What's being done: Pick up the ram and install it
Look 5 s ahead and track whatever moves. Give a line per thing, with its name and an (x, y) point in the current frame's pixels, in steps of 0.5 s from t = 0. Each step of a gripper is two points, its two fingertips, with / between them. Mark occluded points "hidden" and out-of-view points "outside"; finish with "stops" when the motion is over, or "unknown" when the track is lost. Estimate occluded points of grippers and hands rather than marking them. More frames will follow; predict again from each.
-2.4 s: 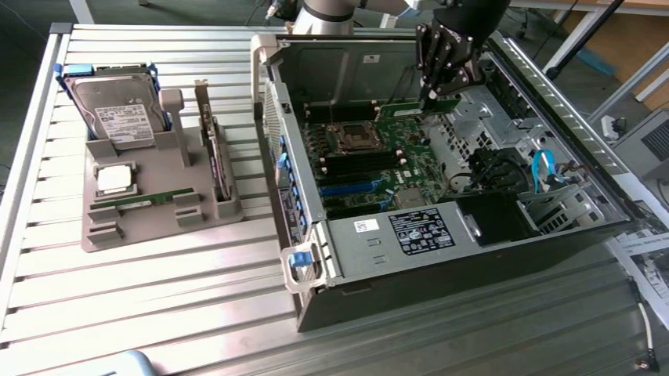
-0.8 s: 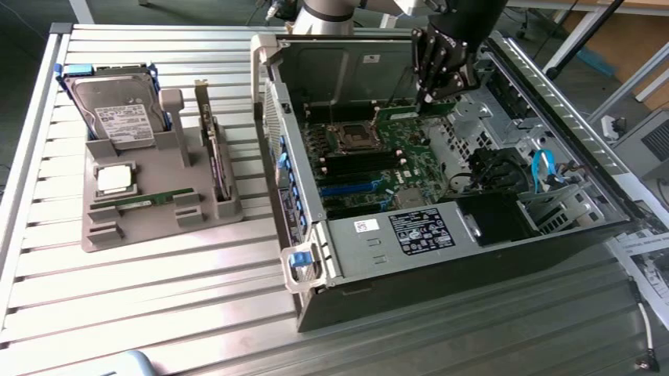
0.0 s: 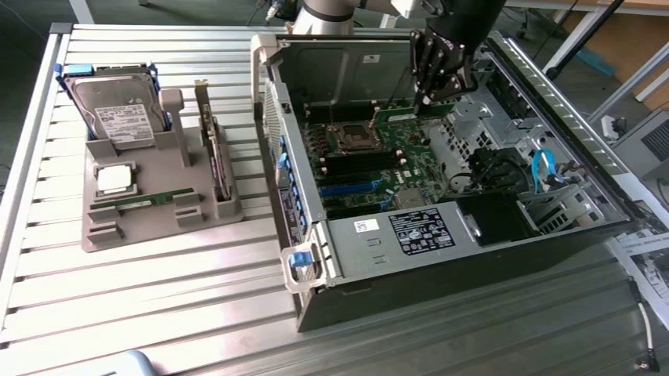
green RAM stick: (412, 114) (411, 115) (410, 116) (408, 116) (407, 117) (406, 118) (405, 119) (405, 120) stops
gripper: (408, 161)/(409, 162) (407, 162)/(407, 164) (406, 163)/(406, 165) (404, 164)/(405, 166) (403, 165)/(404, 166) (402, 166)/(403, 167) (401, 167)/(402, 168) (400, 168)/(401, 169) stops

